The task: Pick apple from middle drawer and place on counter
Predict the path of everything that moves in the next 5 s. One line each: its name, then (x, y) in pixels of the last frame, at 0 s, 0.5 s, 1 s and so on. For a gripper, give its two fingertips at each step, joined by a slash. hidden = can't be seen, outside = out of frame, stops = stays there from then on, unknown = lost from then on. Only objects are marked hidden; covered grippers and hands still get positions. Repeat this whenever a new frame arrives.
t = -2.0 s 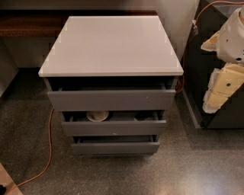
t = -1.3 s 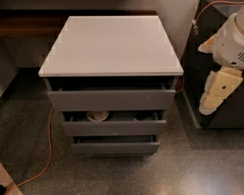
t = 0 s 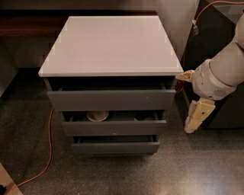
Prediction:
robot gripper with yellow fingers: (177, 77)/(188, 132) (176, 79)/(187, 134) (168, 86)/(174, 138) (158, 91)/(164, 138) (148, 96)/(157, 139) (144, 103)/(154, 143) (142, 106)/(150, 145) (138, 109)/(146, 147) (135, 113)/(143, 149) (133, 114)/(143, 149) (132, 116)/(144, 149)

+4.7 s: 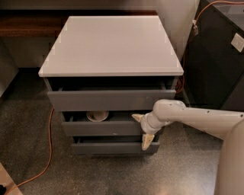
red apple: hidden hidden hidden hidden hidden hidden hidden (122, 110) (122, 114) (121, 115) (121, 116)
gray drawer: (114, 117) (114, 117) (114, 117) (114, 117) (114, 117) (114, 118) (114, 121) (114, 125) (114, 128) (114, 130) (114, 131)
white bowl: (98, 113) (98, 113) (98, 113) (98, 113) (98, 113) (98, 114) (97, 117) (97, 120) (98, 124) (96, 126) (96, 127)
green and yellow sponge: (143, 115) (143, 115) (143, 115) (143, 115) (143, 115) (143, 116) (144, 119) (144, 122) (146, 126) (145, 128) (145, 129)
robot gripper with yellow fingers: (132, 115)/(144, 149) (131, 117)/(144, 149) (131, 117)/(142, 147) (131, 117)/(140, 143) (130, 118)/(137, 139) (131, 120)/(134, 133) (132, 124)/(134, 136) (133, 128)/(134, 140) (134, 132)/(135, 145) (134, 134)/(135, 147) (134, 135)/(135, 148)

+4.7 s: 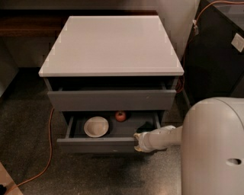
green and yellow sponge: (145, 129) (145, 129) (146, 130) (146, 131) (146, 131) (146, 131) (146, 131) (146, 131) (146, 133) stops
robot gripper with yellow fingers: (134, 135)/(135, 148) (134, 136)/(135, 148) (134, 137)/(135, 149) (134, 137)/(135, 150) (134, 137)/(135, 150) (134, 137)/(135, 150) (135, 137)/(139, 156) (136, 136)/(146, 165) (136, 137)/(144, 160) (136, 138)/(143, 155) (136, 139)/(143, 153)

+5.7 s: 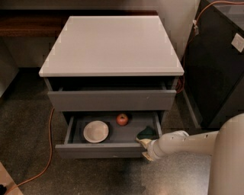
robot gripper with yellow fingers: (136, 139)/(143, 153) (136, 139)/(144, 157) (136, 139)/(145, 161) (137, 139)/(147, 166) (140, 139)/(153, 174) (138, 137)/(153, 174) (135, 134)/(153, 174) (135, 132)/(151, 173) (135, 126)/(147, 167) (132, 122)/(140, 152) (130, 117)/(132, 137)

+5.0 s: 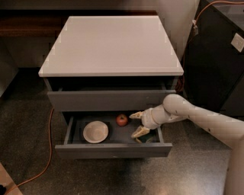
red apple: (122, 120) (122, 120) (122, 120) (122, 120) (122, 120) (122, 122) (121, 125) (122, 126) (122, 130) (116, 141) (122, 149)
gray drawer: (114, 135) (114, 135) (114, 135) (114, 135) (114, 135) (113, 137) (113, 139) (113, 141) (113, 145) (113, 148) (113, 150)
white bowl: (96, 132) (96, 132) (96, 132) (96, 132) (96, 132) (96, 134) (95, 137) (95, 140) (94, 146) (93, 153) (93, 155)
green and yellow sponge: (146, 134) (146, 134) (146, 134) (146, 134) (146, 134) (146, 137) (146, 140) (147, 144) (148, 150) (148, 157) (149, 159)
robot gripper with yellow fingers: (130, 117)/(132, 137) (129, 123)/(129, 127) (128, 127)/(128, 129) (126, 131)/(127, 133) (125, 135)/(126, 137) (125, 139)/(126, 142) (125, 143)/(126, 146) (125, 147)/(126, 151) (127, 155)/(128, 158) (129, 162)/(130, 166) (132, 164)/(133, 168)

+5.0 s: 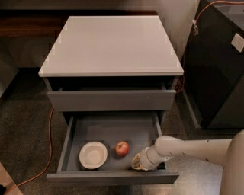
red apple: (122, 149) (128, 150) (129, 150) (127, 150) (125, 149) (127, 150) stops
robot gripper with yellow fingers: (132, 164)/(133, 168) (130, 159)/(132, 162) (129, 154)/(130, 157) (127, 150)/(128, 153) (125, 147)/(127, 149) (127, 138)/(129, 156) (129, 129)/(128, 164) (128, 130)/(127, 163) (125, 135)/(125, 162) (124, 139)/(123, 160) (125, 141)/(124, 158)

